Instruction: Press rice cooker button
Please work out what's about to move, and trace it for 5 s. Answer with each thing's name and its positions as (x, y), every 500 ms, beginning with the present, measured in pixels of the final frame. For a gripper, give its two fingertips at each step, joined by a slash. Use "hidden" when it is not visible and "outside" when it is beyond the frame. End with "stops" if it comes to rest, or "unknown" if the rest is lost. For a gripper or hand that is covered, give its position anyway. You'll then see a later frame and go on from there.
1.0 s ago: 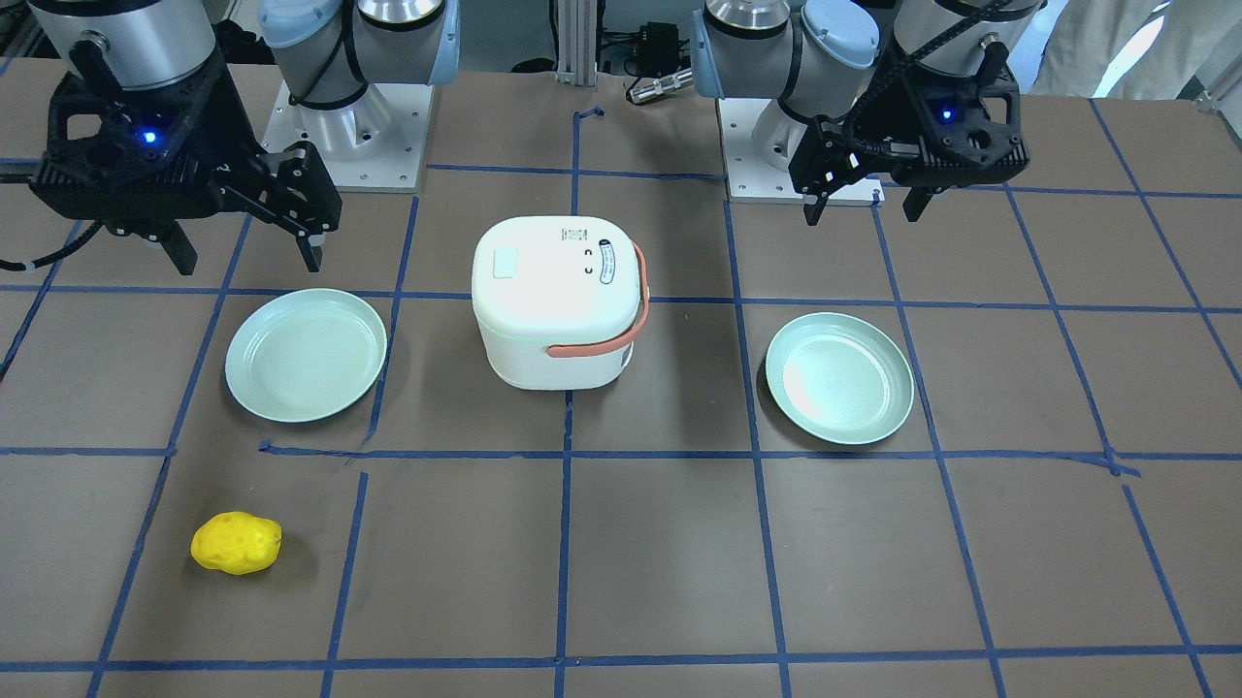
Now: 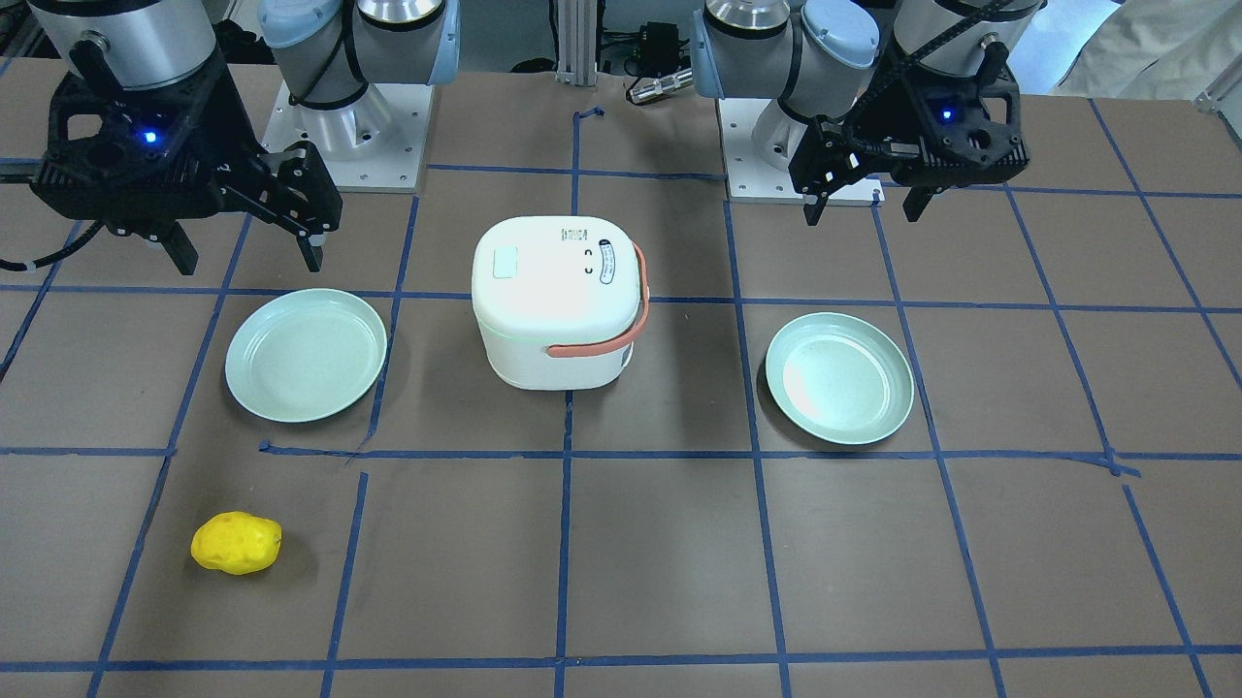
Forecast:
robot's right gripper: (311, 265)/(196, 266) (312, 264)/(197, 265) (311, 265)/(198, 265) (321, 253)/(250, 255) (397, 236)/(397, 236) (468, 252)/(468, 252) (492, 270)/(492, 270) stops

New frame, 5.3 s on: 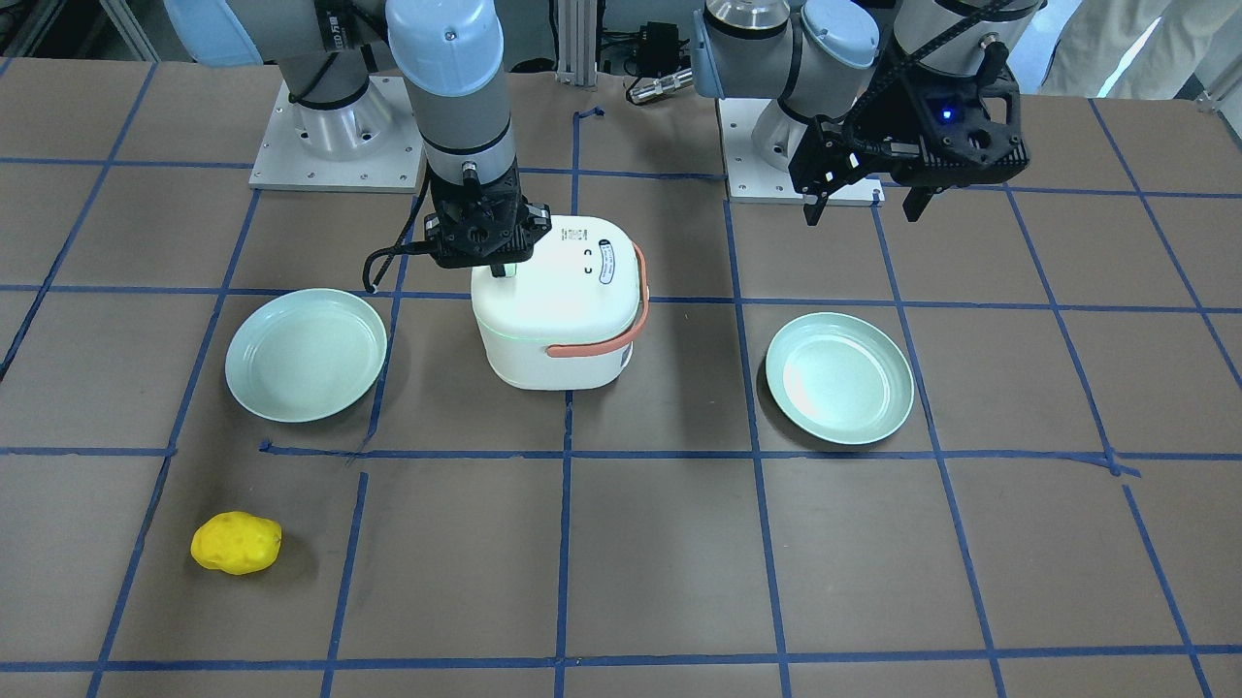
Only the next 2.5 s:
white rice cooker lid: (557, 273) (560, 264) (563, 255) (571, 245) (596, 236) (620, 226)
robot's right gripper: (495, 272)/(495, 272) (495, 272)/(495, 272) (488, 271)/(438, 272) (403, 264)/(302, 261) (324, 261)/(215, 253) (312, 260)/(203, 250)

